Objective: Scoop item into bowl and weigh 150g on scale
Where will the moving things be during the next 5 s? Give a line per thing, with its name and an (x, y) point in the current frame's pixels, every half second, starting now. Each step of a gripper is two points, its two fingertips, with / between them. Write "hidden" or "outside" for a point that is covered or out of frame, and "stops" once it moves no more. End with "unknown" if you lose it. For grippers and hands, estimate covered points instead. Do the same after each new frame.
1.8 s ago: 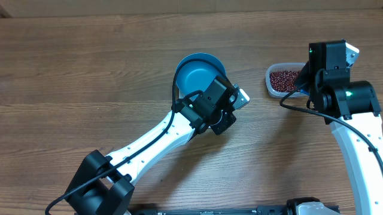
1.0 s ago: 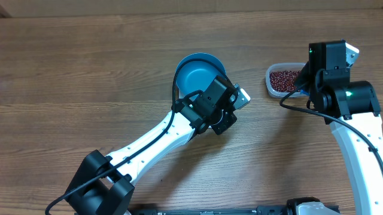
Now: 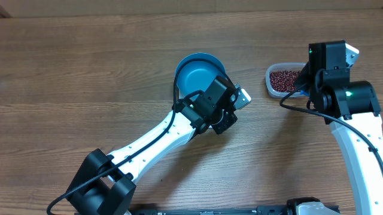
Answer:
robot's left gripper: (229, 113)/(229, 113) (227, 110)/(227, 110) (220, 108)/(220, 108) (212, 110)/(212, 110) (206, 116)/(207, 116) stops

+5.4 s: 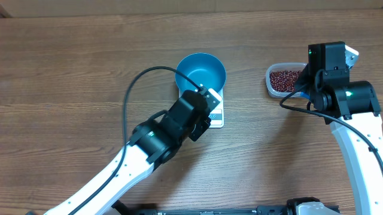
blue measuring scoop: (308, 88) (308, 88) (308, 88) (308, 88) (308, 88) hidden hidden hidden hidden hidden (288, 81)
robot's left gripper: (199, 109)/(199, 109) (170, 93)/(198, 110) (154, 95)/(181, 113) (153, 88)/(178, 110) (155, 85)/(180, 107) stops
robot's right gripper: (316, 81)/(316, 81) (316, 80)/(316, 80) (316, 80)/(316, 80) (316, 80)/(316, 80) (316, 80)/(316, 80) (316, 80)/(317, 80) (316, 72)/(316, 72) (304, 64)/(304, 64) (296, 68)/(296, 68) (291, 74)/(291, 74) (282, 79)/(282, 79)

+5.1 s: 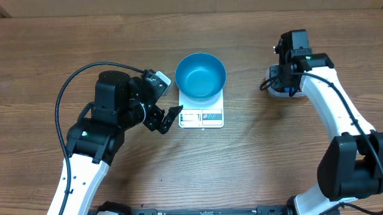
blue measuring scoop: (288, 81) (291, 81) (292, 80) (294, 80) (297, 79) (305, 77) (301, 67) (287, 59) (262, 58) (234, 59) (209, 59)
robot's right gripper: (282, 79)/(282, 79) (286, 77)/(287, 77) (294, 80)/(294, 80) (298, 82)/(298, 82) (305, 82)/(305, 82) (318, 82)/(318, 82) (316, 74)/(316, 74) (305, 68)/(305, 68) (270, 53)/(270, 53) (244, 55)/(244, 55) (223, 63)/(223, 63)

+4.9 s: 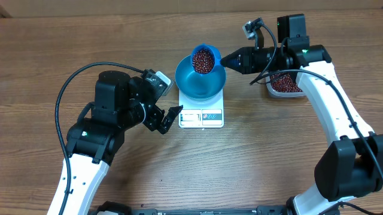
blue measuring scoop: (209, 59) (209, 60) (209, 62) (209, 63) (203, 65) (203, 64) (205, 61) (224, 40) (280, 34) (323, 39) hidden
robot's right gripper: (224, 62)/(224, 62) (217, 66)/(217, 66) (217, 66)/(217, 66) (217, 66)/(217, 66) (211, 70)/(211, 70) (215, 68)/(215, 68) (212, 69)/(212, 69) (232, 47)/(232, 47) (283, 43)/(283, 43) (305, 58)/(306, 58) (294, 71)/(294, 71)

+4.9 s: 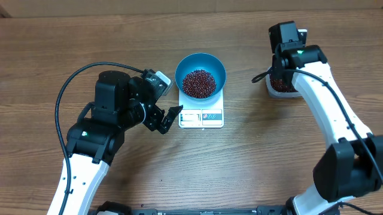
blue measuring scoop: hidden hidden hidden (285, 82) (290, 80) (293, 80) (290, 76) (276, 69) (262, 61) (248, 59) (232, 61)
robot's right gripper: (295, 69)/(295, 69) (290, 78)/(290, 78) (281, 82)/(281, 82) (280, 81)/(280, 81) (289, 85)/(289, 85) (298, 84)/(298, 84) (308, 81)/(308, 81) (310, 74)/(310, 74) (287, 70)/(287, 70) (251, 62)/(251, 62) (234, 63)/(234, 63)

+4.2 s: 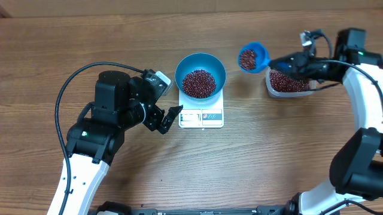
blue measuring scoop: (257, 59) (242, 60) (226, 61) (211, 63) (212, 63) (212, 63) hidden hidden (265, 47) (305, 52) hidden
robot's right gripper: (271, 65)/(271, 65) (244, 61)/(244, 61) (233, 62)/(233, 62) (220, 69)/(220, 69) (216, 72)/(216, 71) (216, 72)/(216, 72) (213, 74)/(213, 74) (221, 68)/(221, 68) (261, 56)/(261, 56) (303, 67)/(303, 67) (294, 81)/(294, 81)

